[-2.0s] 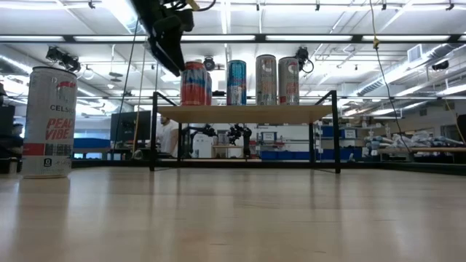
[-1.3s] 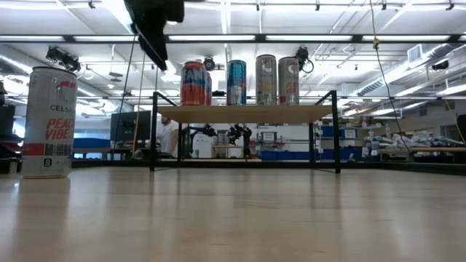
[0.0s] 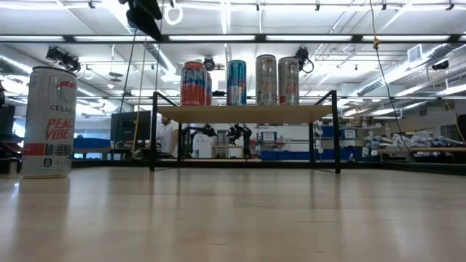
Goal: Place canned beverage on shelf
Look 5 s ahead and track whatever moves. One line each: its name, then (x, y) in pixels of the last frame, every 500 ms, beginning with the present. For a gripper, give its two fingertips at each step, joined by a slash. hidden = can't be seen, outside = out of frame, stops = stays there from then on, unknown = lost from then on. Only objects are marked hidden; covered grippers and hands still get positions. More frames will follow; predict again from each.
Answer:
robot's left gripper: (162, 40)/(161, 20) (142, 40)/(140, 20) (102, 40)/(103, 19) (88, 34)/(85, 8) (77, 21)/outside (78, 14)/outside (56, 47)/(64, 30) (19, 62)/(28, 47) (6, 95)/(20, 90) (31, 120)/(47, 111) (55, 127)/(73, 119)
robot's right gripper: outside outside outside outside outside outside outside outside/(264, 10) outside/(258, 9) stops

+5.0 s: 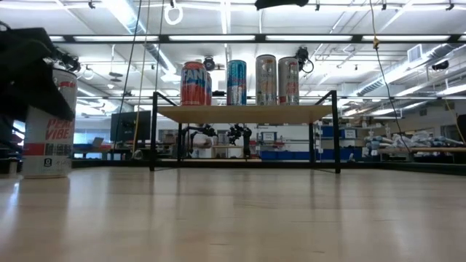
white Celsius Peach Vibe can: (50, 122) (54, 123) (57, 123) (79, 101) (107, 73) (133, 49) (152, 42) (171, 34) (183, 34) (190, 38) (197, 43)
robot's left gripper: (55, 127)/(73, 119) (58, 140)/(74, 132) (62, 138)/(72, 132) (69, 132)/(76, 125) (103, 100)/(105, 88) (147, 68)/(149, 51) (174, 52)/(174, 31) (186, 52)/(184, 28) (194, 56)/(191, 32) (203, 59)/(200, 36) (205, 66)/(202, 44)
robot's right gripper: outside/(258, 8) outside/(254, 6) outside/(251, 9) outside/(250, 7) outside outside outside outside/(237, 12) outside/(222, 4) outside/(206, 15) outside/(200, 17)

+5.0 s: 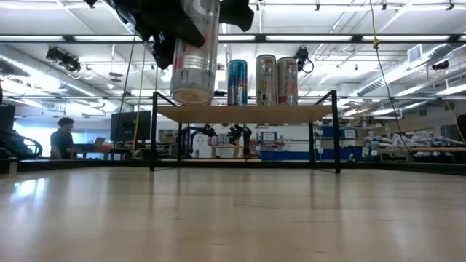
white Celsius Peach Vibe can: (197, 43) (201, 36) (202, 35) (209, 33) (245, 22) (284, 25) (298, 48) (300, 63) (301, 70) (299, 74) (299, 74)
robot's left gripper: (205, 66)/(202, 44) (209, 60)/(207, 37) (211, 58)/(208, 34) (212, 59)/(209, 32) (203, 39)/(196, 8) (193, 35)/(185, 5) (193, 37)/(184, 6) (191, 39)/(182, 8) stops
robot's right gripper: outside/(200, 17) outside/(201, 18) outside/(202, 15) outside/(203, 15) outside/(238, 3) outside (289, 18)/(294, 29) (289, 37)/(294, 47) (297, 39)/(302, 51) (294, 50)/(300, 60) (294, 47)/(300, 59)

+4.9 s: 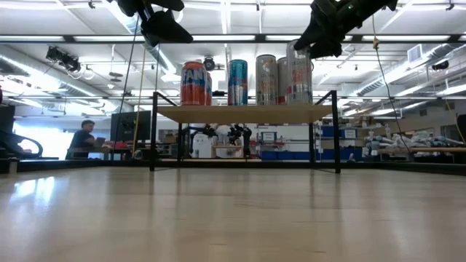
robot's right gripper: (294, 48)/(300, 60) (293, 41)/(299, 54) (286, 9)/(292, 24) (284, 30)/(296, 44) (278, 47)/(288, 60) (281, 54)/(290, 65) (284, 59)/(292, 68) (285, 60)/(291, 67) (285, 59)/(291, 66) (293, 58)/(299, 66) (292, 57)/(300, 66)

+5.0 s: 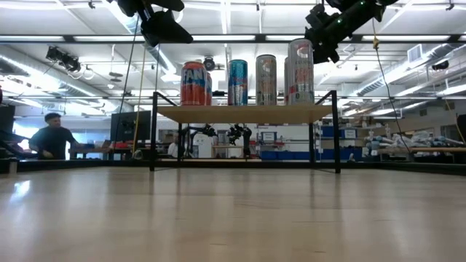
robot's right gripper: (292, 57)/(300, 66) (292, 51)/(301, 62) (309, 5)/(313, 25) outside/(327, 2) outside outside outside outside outside outside outside

